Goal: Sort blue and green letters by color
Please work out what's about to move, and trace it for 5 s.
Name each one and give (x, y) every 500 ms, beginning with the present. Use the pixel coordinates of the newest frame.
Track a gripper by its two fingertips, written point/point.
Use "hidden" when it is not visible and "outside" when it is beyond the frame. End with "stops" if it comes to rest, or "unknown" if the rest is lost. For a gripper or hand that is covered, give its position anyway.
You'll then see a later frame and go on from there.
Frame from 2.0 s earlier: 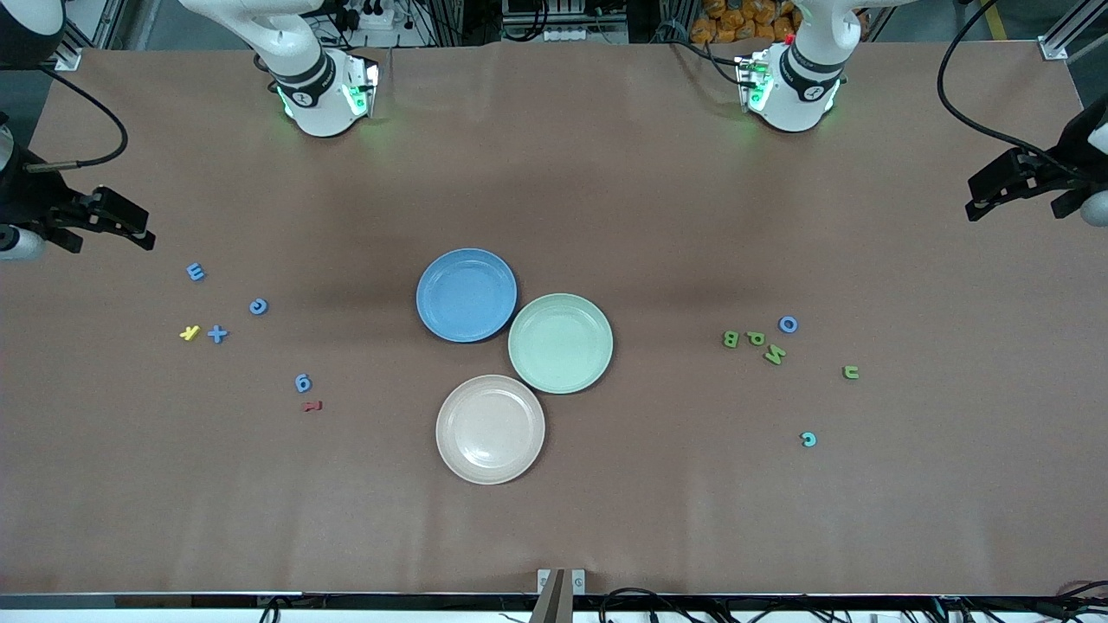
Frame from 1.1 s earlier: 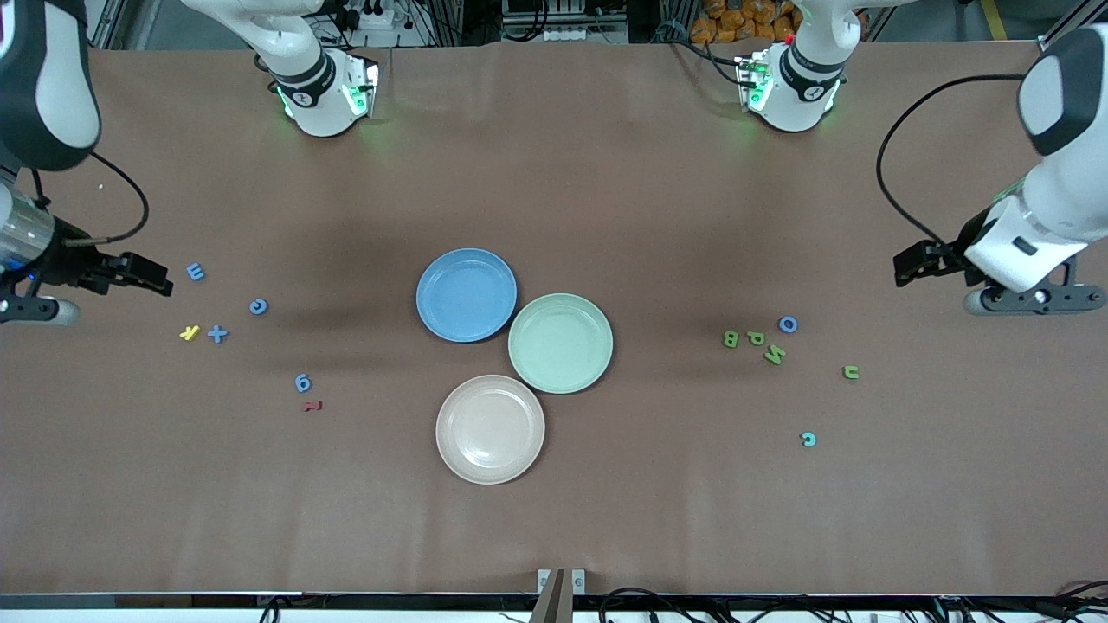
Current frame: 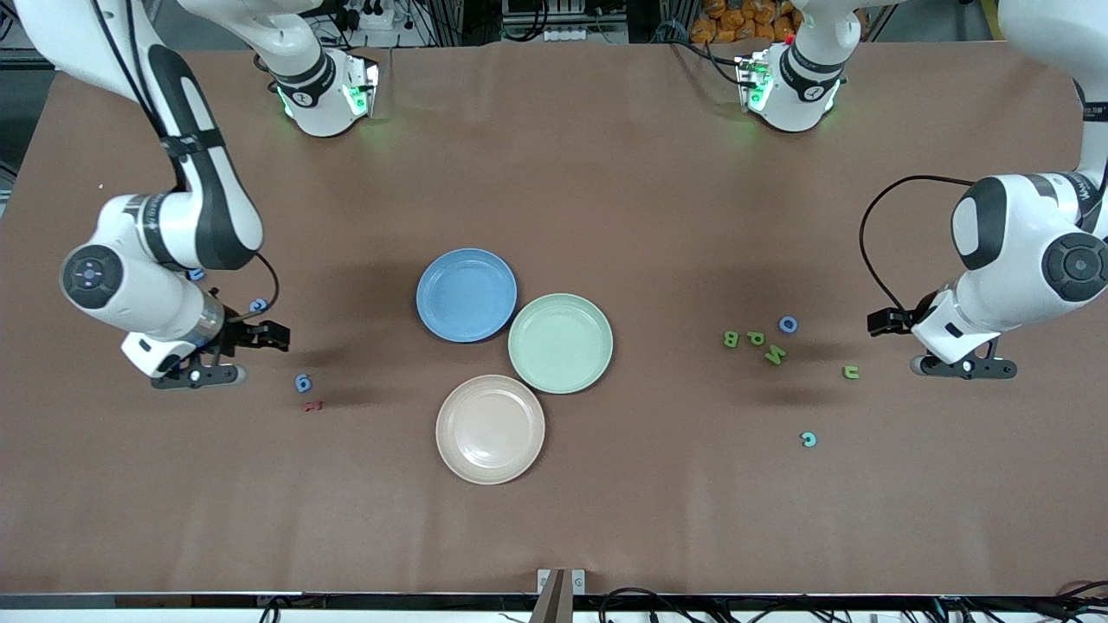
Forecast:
blue lowercase letter g: (303, 382) (303, 382) (303, 382) (303, 382) (303, 382) hidden hidden hidden hidden hidden (459, 292)
robot's left gripper: (874, 333)/(927, 335) (864, 339)/(911, 340) (858, 345)/(902, 347) (854, 350)/(897, 351) (847, 354)/(887, 355) (845, 362)/(883, 363) (840, 367)/(872, 368) (840, 369)/(869, 370) (838, 371)/(863, 372) (844, 372)/(857, 372) (798, 357)/(811, 357)
robot's right gripper: (234, 351)/(284, 346) (257, 374)/(304, 359) (262, 387)/(307, 369) (272, 391)/(315, 373) (284, 391)/(315, 378) (299, 388)/(311, 383) (308, 387)/(319, 382) (339, 379)/(350, 375) (385, 351)/(398, 348) (428, 320)/(441, 319) (408, 318)/(446, 317)

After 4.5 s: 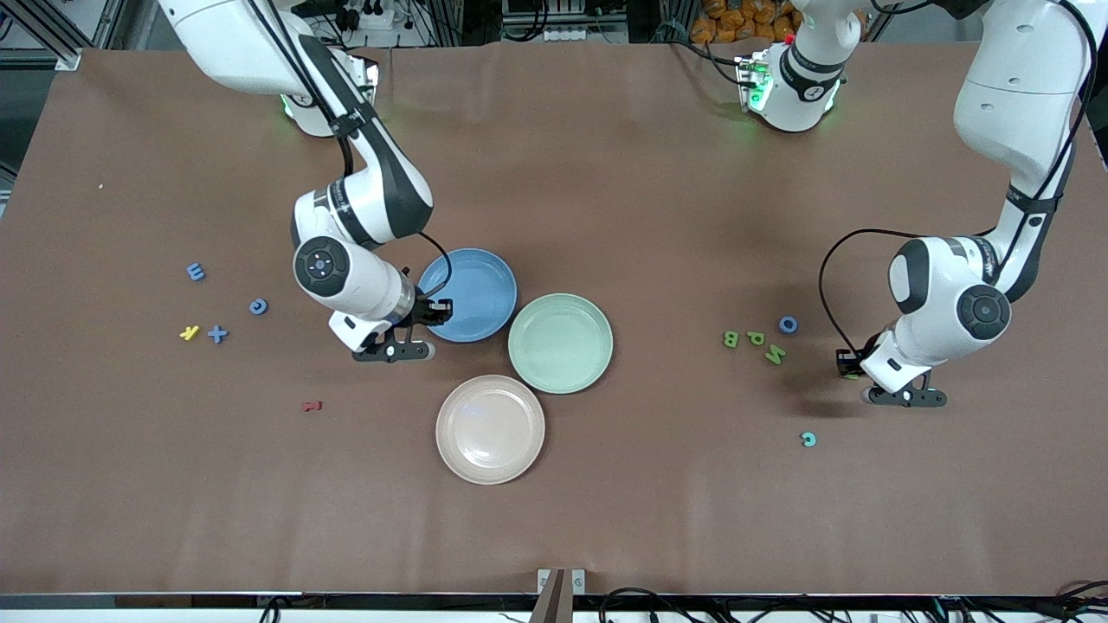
small green letter u: (850, 372) hidden hidden hidden hidden (561, 322) stops
robot's left gripper: (844, 372)/(857, 372) (800, 358)/(813, 358) (683, 316)/(696, 313) (586, 292)/(599, 288) (572, 309)/(597, 298) (631, 321)/(679, 306) (743, 339)/(795, 336) (793, 348)/(841, 355) (790, 344)/(833, 362) (780, 340)/(819, 360) (774, 340)/(811, 359)
robot's right gripper: (427, 320)/(441, 319) (409, 318)/(446, 317) (339, 336)/(385, 332) (236, 325)/(280, 316) (199, 315)/(242, 306) (212, 309)/(255, 305) (229, 300)/(270, 297) (235, 304)/(276, 302) (243, 306)/(282, 305) (254, 308)/(271, 308) (262, 318)/(279, 317)

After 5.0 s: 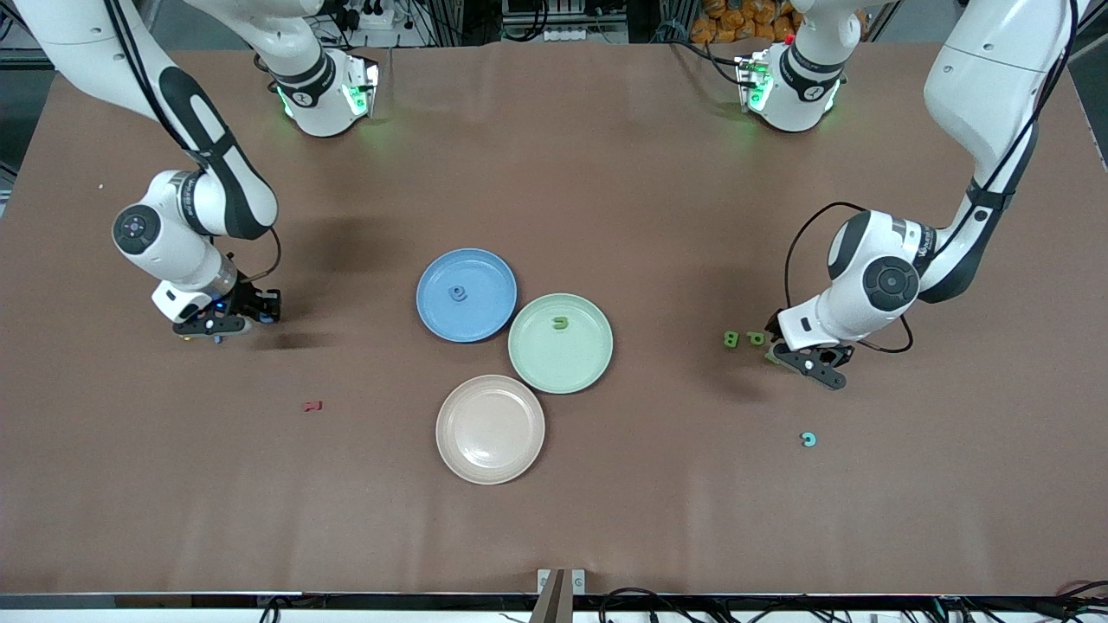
green letter N: (774, 353) hidden hidden hidden hidden hidden hidden hidden hidden hidden (528, 337)
robot's left gripper: (775, 340)/(811, 359) (771, 341)/(804, 359) (769, 342)/(800, 359) (771, 344)/(797, 358) (771, 346)/(794, 358) (771, 348)/(790, 358) (773, 350)/(788, 357) (744, 352)/(759, 360) (636, 317)/(653, 321) (569, 299)/(589, 300) (556, 306)/(602, 307)
robot's right gripper: (259, 317)/(276, 315) (297, 325)/(315, 324) (371, 319)/(389, 321) (426, 299)/(448, 303) (387, 310)/(433, 315) (281, 344)/(329, 341) (215, 354)/(263, 341) (183, 361)/(226, 337) (200, 346)/(238, 321) stops

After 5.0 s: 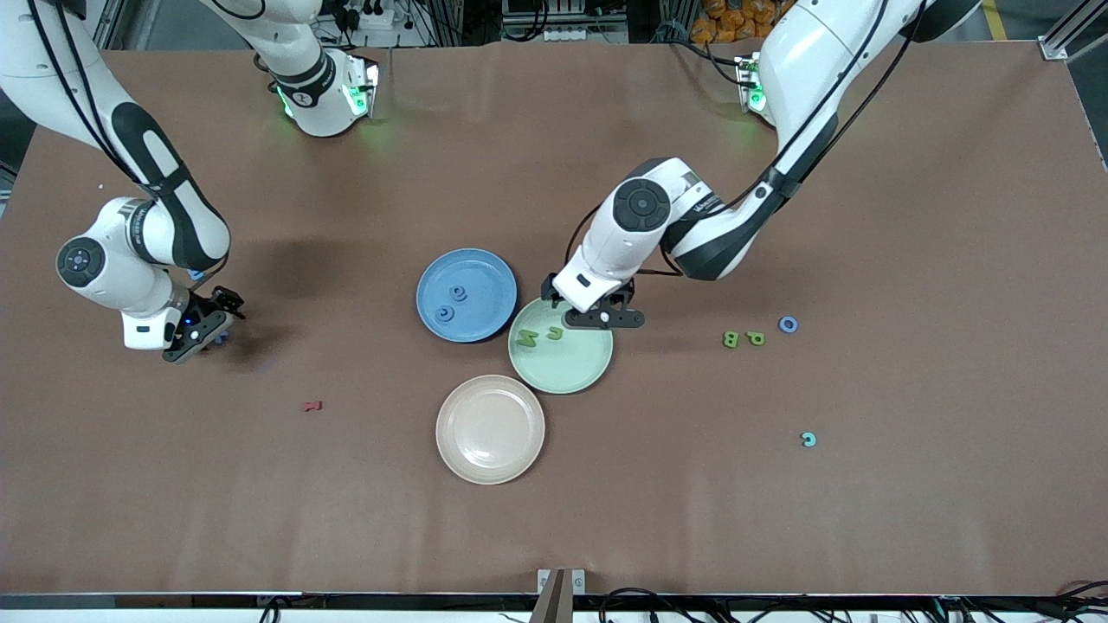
blue letter X: (216, 334) (216, 334) (216, 334) (216, 334) (216, 334) (216, 339) (226, 349) (241, 355) hidden hidden (457, 308)
robot's left gripper: (555, 304)/(600, 305) (641, 322)/(691, 327) (686, 325)/(734, 332) (694, 328)/(739, 339) (702, 330)/(741, 341) (705, 333)/(742, 345) (708, 334)/(740, 345) (714, 337)/(744, 345) (719, 339)/(738, 345) (721, 341)/(733, 345) (683, 338)/(695, 342)
robot's right gripper: (203, 345)/(239, 316) (195, 350)/(228, 317) (195, 350)/(227, 317) (198, 350)/(229, 316) (201, 350)/(229, 319) (208, 345)/(218, 334) (216, 357)/(226, 346) (263, 357)/(273, 347) (324, 349)/(335, 341) (398, 322)/(411, 317) (437, 297)/(457, 296)

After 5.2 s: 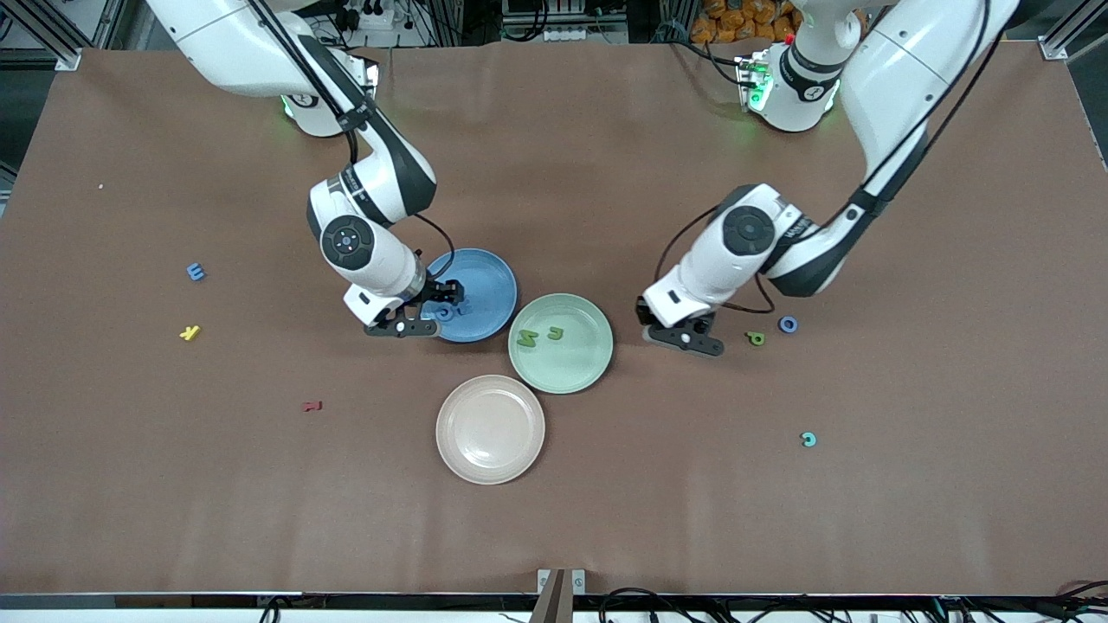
robot's left gripper: (648, 332)/(661, 335) (562, 316)/(576, 319) (556, 330)/(600, 334) (634, 338)/(683, 349) (728, 337)/(775, 351) (735, 329)/(776, 341) (744, 329)/(780, 341) (740, 330)/(772, 340) stops
robot's right gripper: (417, 302)/(452, 301) (319, 331)/(366, 329) (222, 343)/(268, 332) (205, 324)/(252, 313) (173, 305)/(215, 285) (162, 285)/(202, 264) (170, 279)/(209, 259) (174, 279)/(213, 259) (186, 277)/(201, 269) (188, 282)/(199, 276) (211, 312)/(223, 305)

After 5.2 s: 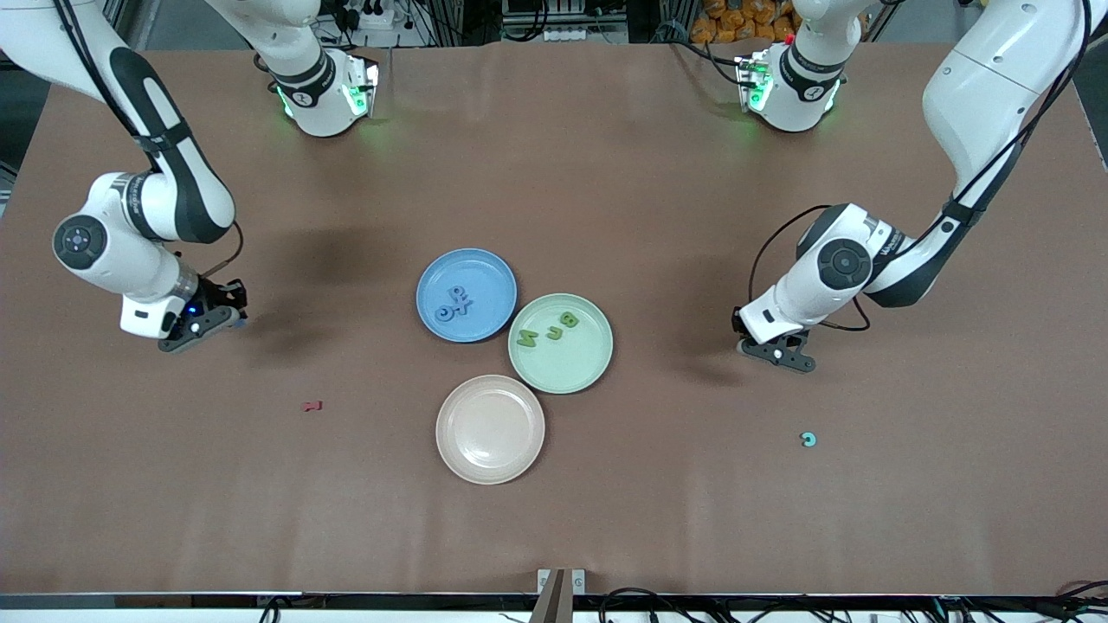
robot's left gripper: (743, 338)/(760, 343) (663, 326)/(682, 330) (574, 305)/(594, 307) (555, 316)/(586, 319) (568, 340)/(620, 342) (653, 338)/(712, 328) (763, 332)/(828, 321) (875, 267)/(949, 260) (916, 214)/(988, 206) (939, 196)/(1009, 186) (922, 199)/(991, 191)
robot's right gripper: (229, 321)/(241, 315) (267, 325)/(279, 318) (343, 312)/(357, 308) (413, 291)/(427, 288) (410, 292)/(450, 286) (373, 303)/(425, 298) (260, 320)/(316, 315) (166, 297)/(229, 288) (95, 272)/(169, 261) (46, 256)/(124, 247) (39, 231)/(112, 231)

